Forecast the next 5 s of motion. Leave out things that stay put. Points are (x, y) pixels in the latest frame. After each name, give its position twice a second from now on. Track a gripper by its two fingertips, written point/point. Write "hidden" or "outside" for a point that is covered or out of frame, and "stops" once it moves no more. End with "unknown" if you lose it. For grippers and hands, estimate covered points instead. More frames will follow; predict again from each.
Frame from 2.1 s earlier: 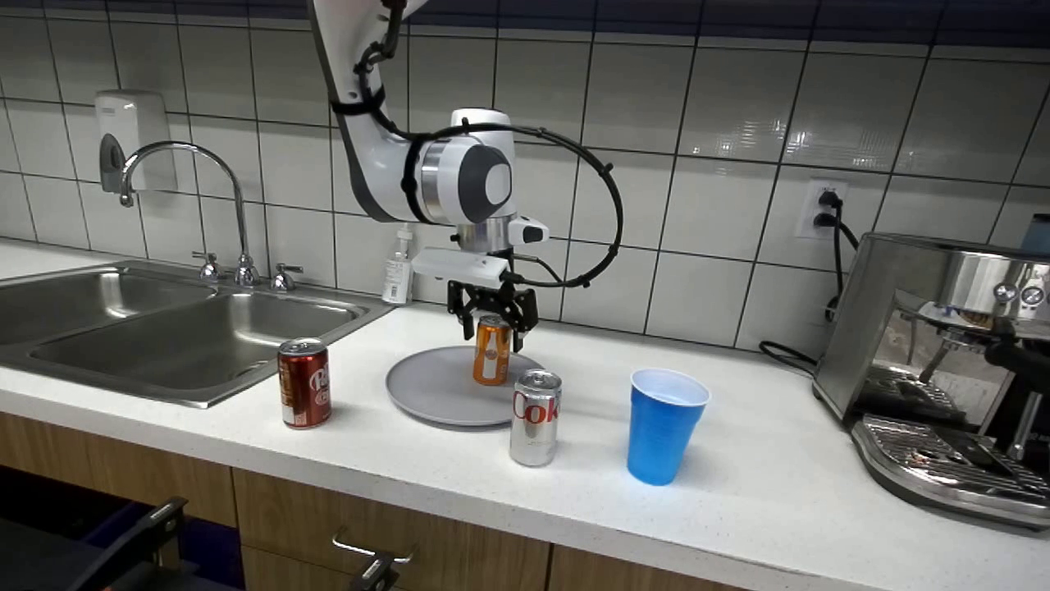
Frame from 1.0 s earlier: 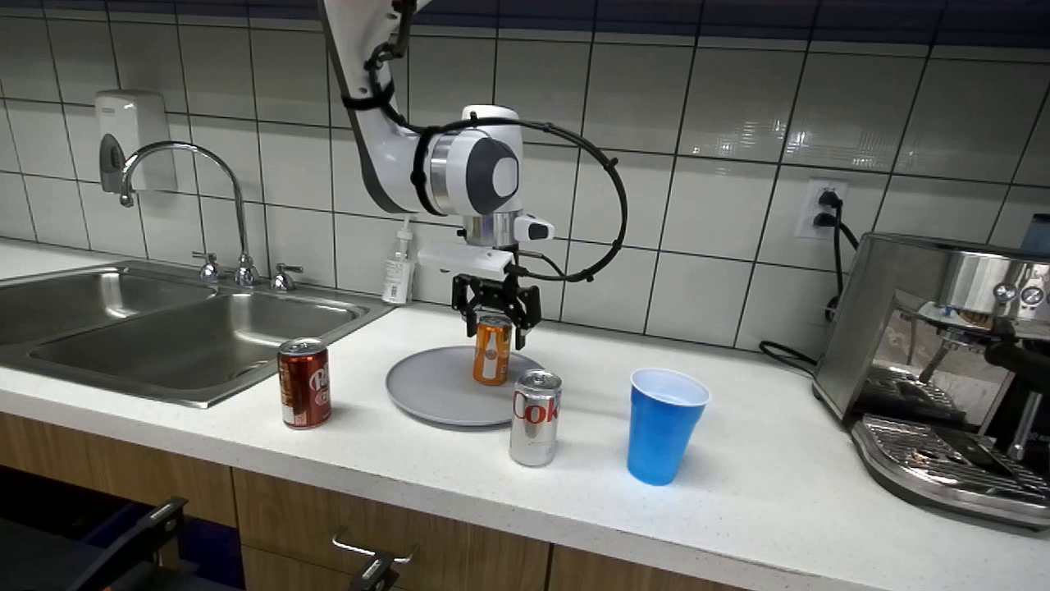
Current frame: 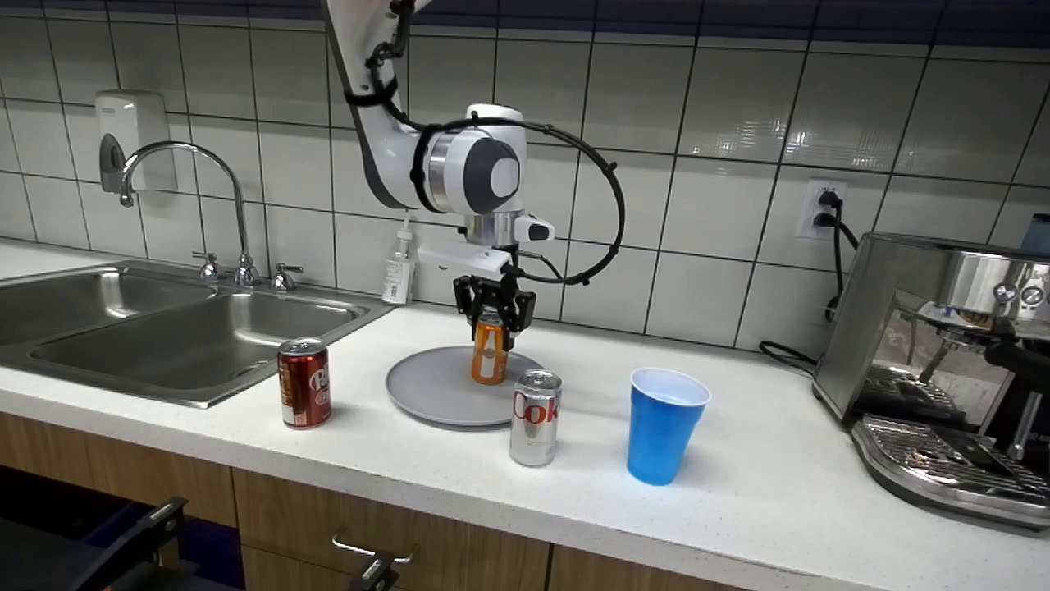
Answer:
orange soda can: (489, 348) (498, 342) (513, 333) (536, 327) (556, 330) (569, 337) (575, 341) (581, 346) stops
gripper: (508, 349)/(478, 341) (515, 344)/(486, 335) (530, 335)/(501, 325) (553, 326)/(524, 317) (575, 331)/(546, 323) (590, 340)/(562, 332) (598, 346)/(570, 338) (604, 345)/(569, 335) (615, 334)/(572, 323) (632, 328)/(587, 316) (636, 329)/(590, 317)

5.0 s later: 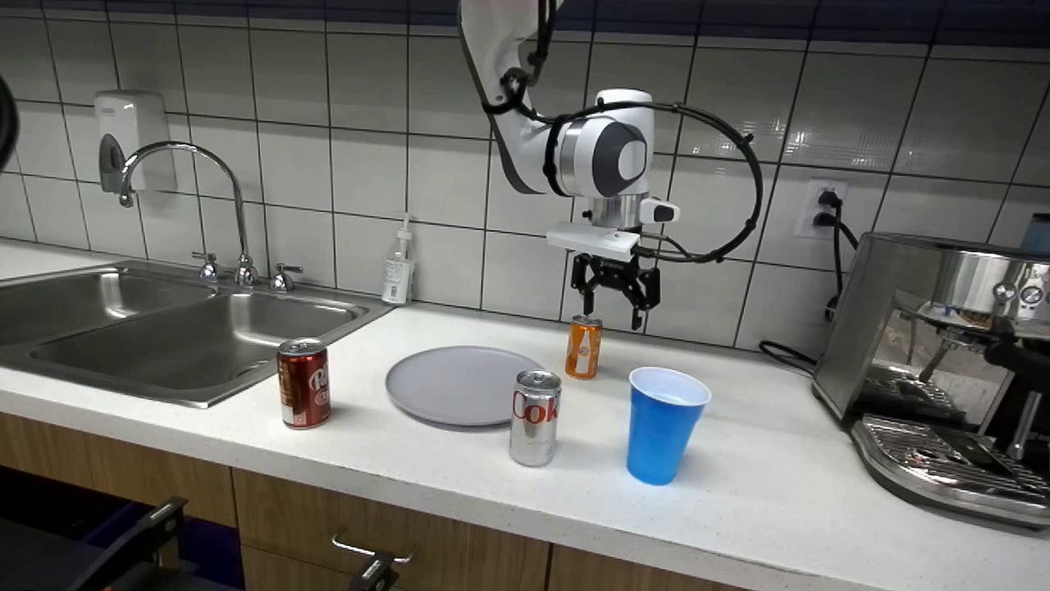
blue plastic cup: (664, 425) (664, 425) (664, 425) (664, 425) (664, 425) (664, 425) (664, 425) (664, 425) (663, 425) (650, 409) (638, 393)
gripper: (636, 329)/(590, 317) (639, 324)/(591, 312) (647, 327)/(595, 314) (656, 334)/(600, 319) (671, 345)/(610, 328) (671, 366)/(608, 347) (660, 375)/(600, 355) (655, 387)/(599, 367) (642, 392)/(620, 383) (636, 383)/(633, 382) (622, 364)/(619, 363)

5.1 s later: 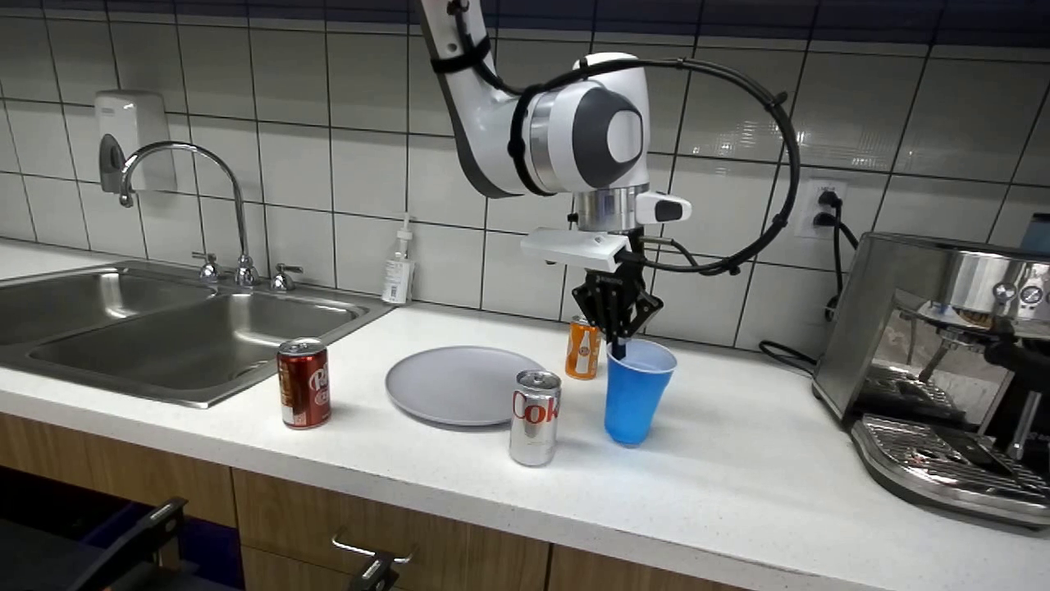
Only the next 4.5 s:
blue plastic cup: (637, 391) (605, 368) (570, 355) (526, 346) (492, 347) stops
gripper: (619, 360)/(616, 359) (586, 340)/(584, 339) (553, 328)/(550, 327) (508, 319)/(506, 318) (472, 324)/(469, 323) (465, 326)/(454, 324) (479, 318)/(440, 313) (490, 299)/(441, 292) (493, 280)/(443, 273) (495, 272)/(443, 266)

